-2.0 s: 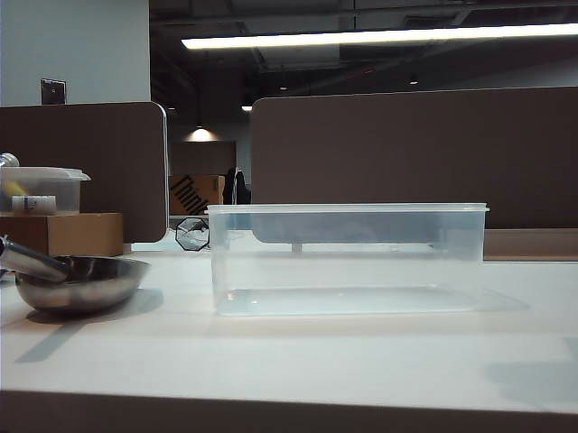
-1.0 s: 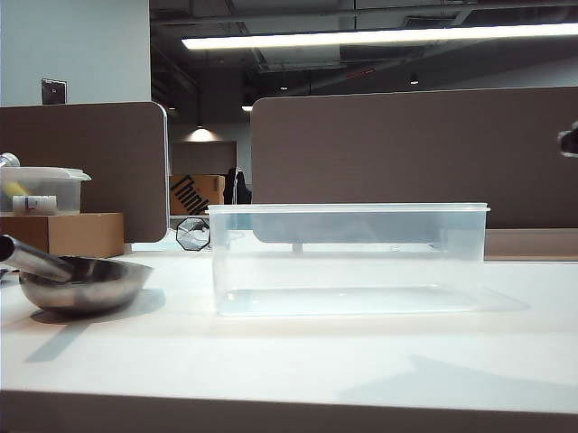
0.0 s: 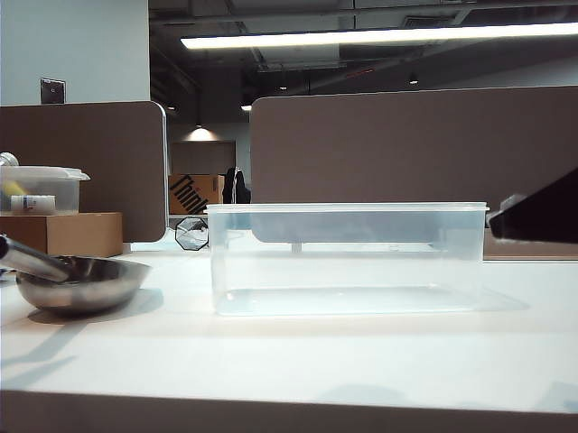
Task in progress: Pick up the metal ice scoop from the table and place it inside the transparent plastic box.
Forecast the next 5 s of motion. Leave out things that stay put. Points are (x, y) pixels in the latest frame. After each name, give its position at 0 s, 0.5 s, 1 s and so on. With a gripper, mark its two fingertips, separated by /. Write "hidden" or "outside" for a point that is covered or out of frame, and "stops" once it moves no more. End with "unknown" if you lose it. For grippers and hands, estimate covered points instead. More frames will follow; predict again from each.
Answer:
metal ice scoop: (70, 279) (70, 279) (70, 279) (101, 280) (110, 230) (202, 75) (321, 160) (348, 207) (354, 264) stops
robot's left gripper: outside outside/(30, 41) outside/(59, 229) (11, 336)/(64, 318) (26, 297)/(34, 295) (141, 118)/(145, 116) (268, 174)/(270, 175) (275, 239)/(275, 241) (265, 226)/(268, 239) (243, 161)/(247, 176) outside
robot's right gripper: (496, 231)/(496, 231) (492, 235)/(492, 235) (492, 234)/(492, 234) (493, 231)/(493, 231) (493, 231)/(493, 231) (571, 178)/(571, 178) outside outside outside outside outside

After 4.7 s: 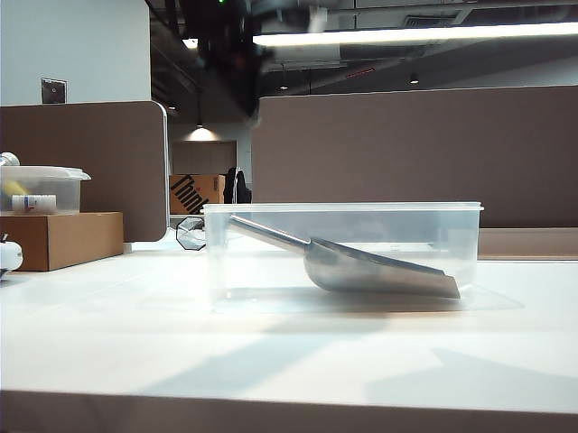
robot's left gripper: (251, 122)/(252, 123) outside outside outside outside outside outside outside outside outside outside

